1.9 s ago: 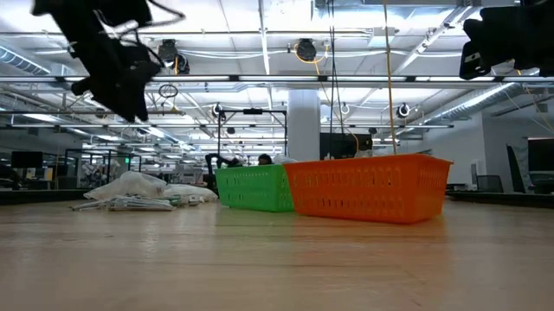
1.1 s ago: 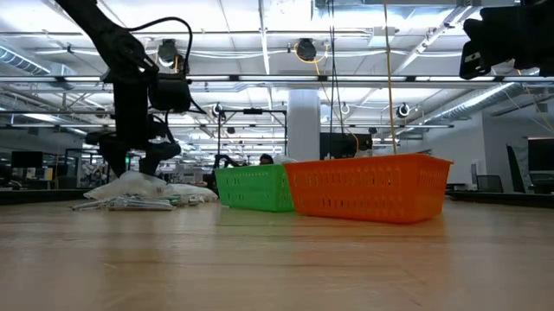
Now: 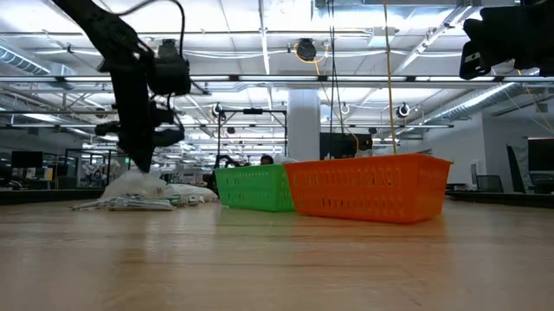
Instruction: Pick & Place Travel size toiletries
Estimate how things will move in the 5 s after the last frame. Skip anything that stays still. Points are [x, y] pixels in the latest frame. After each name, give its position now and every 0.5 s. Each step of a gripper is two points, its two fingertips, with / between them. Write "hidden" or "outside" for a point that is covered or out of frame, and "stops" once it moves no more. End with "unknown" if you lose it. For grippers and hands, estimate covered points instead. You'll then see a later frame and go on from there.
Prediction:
white bag of cotton balls: [134, 185] [177, 140] [215, 108] [231, 128] [248, 147] [261, 163] stops
white bag of cotton balls: [188, 193] [188, 193] [188, 193] [188, 193] [188, 193] [188, 193] [187, 193] [187, 193] [190, 186] [210, 153] [232, 129]
robot's left gripper: [149, 169]/[149, 169] [186, 98]/[186, 98] [220, 74]/[220, 74] [253, 91]/[253, 91] [254, 124]/[254, 124] [244, 122]/[254, 113] [181, 112]/[198, 111] [173, 176]/[192, 178] [173, 195]/[188, 197] [190, 188]/[190, 189] [230, 120]/[230, 120]

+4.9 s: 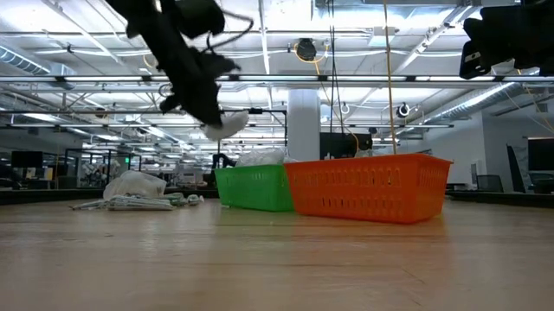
white bag of cotton balls: [261, 163] [261, 165] [260, 176] stops
white bag of cotton balls: [226, 126] [258, 141] [256, 166] [255, 169] [256, 166] stops
white bag of cotton balls: [136, 186] [136, 186] [136, 186] [136, 186] [136, 186] [136, 186] [136, 186] [136, 186] [135, 186] [134, 187] [164, 162]
robot's left gripper: [222, 128]/[222, 128] [258, 140]/[259, 140] [257, 178]/[257, 178] [257, 176]/[261, 173] [259, 145]/[270, 135] [203, 133]/[217, 127] [153, 145]/[165, 148] [137, 164]/[143, 172] [131, 171]/[135, 181] [136, 177]/[136, 178] [166, 144]/[166, 144]

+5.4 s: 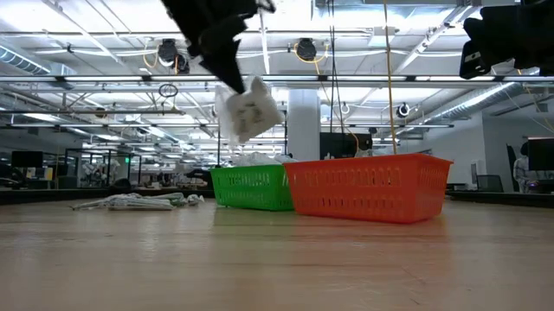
white bag of cotton balls: [248, 112] [250, 155] [251, 172] [259, 155] [255, 149] [254, 160] stops
green plastic basket: [256, 187] [256, 187] [257, 175] [254, 187] stops
robot's left gripper: [245, 92]/[245, 92] [253, 147]/[253, 147] [255, 189]/[255, 189] [258, 149]/[258, 150] [261, 127]/[262, 129] [257, 128]/[262, 133] [254, 144]/[261, 146] [256, 165]/[262, 168] [237, 133]/[245, 134] [155, 157]/[167, 161] [116, 184]/[131, 188]

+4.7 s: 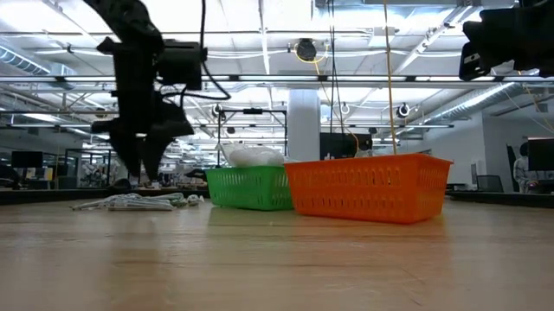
slim wrapped toiletry pack: [126, 200] [126, 200] [123, 201] [153, 164] [184, 126] [244, 130] [311, 146] [353, 163] [358, 185] [362, 206] [362, 206]
robot's left gripper: [134, 175]/[148, 179] [117, 196]/[133, 198] [112, 202]/[127, 204] [123, 200]/[126, 200] [183, 136]/[186, 135] [278, 38]/[279, 35] [343, 113]/[346, 111] [351, 154]/[359, 150] [334, 116]/[341, 110] [204, 118]/[211, 116] [121, 182]/[143, 182]

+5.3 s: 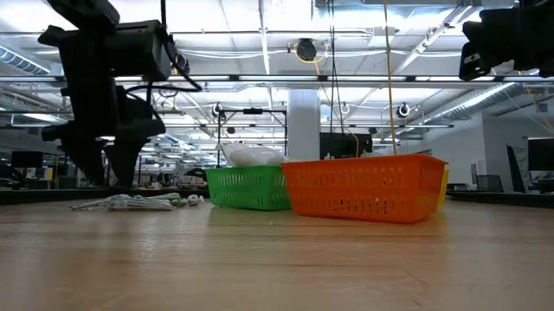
slim wrapped toiletry pack: [98, 205] [98, 205] [105, 201] [111, 197] [135, 178] [223, 103] [299, 73] [327, 115] [334, 130] [334, 130] [364, 205]
robot's left gripper: [103, 185]/[128, 188] [93, 198]/[113, 204] [92, 206]/[108, 210] [108, 209]/[111, 210] [134, 184]/[136, 185] [214, 116]/[216, 115] [311, 67]/[312, 65] [342, 126]/[344, 125] [343, 128]/[347, 125] [342, 129]/[347, 125] [326, 115]/[335, 107]

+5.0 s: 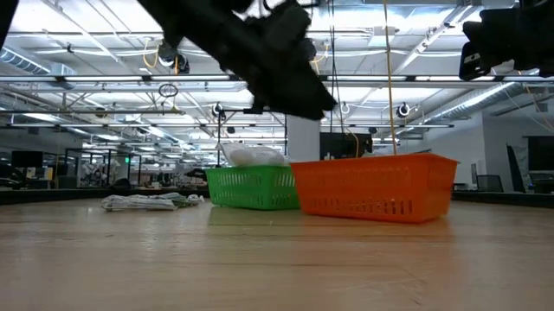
white wrapped toiletry bundle: [157, 200] [157, 200] [157, 200] [157, 200] [160, 200] [171, 199] [180, 176] [212, 116] [288, 70] [360, 119] [361, 163]
robot's left gripper: [326, 115]/[335, 107] [198, 107]/[210, 106] [160, 178]/[173, 178] [154, 189]/[167, 190] [150, 202]/[161, 203] [152, 214]/[162, 216] [160, 196]/[162, 196] [219, 110]/[220, 107] [297, 62]/[298, 60] [363, 136]/[365, 134] [359, 153]/[367, 148]

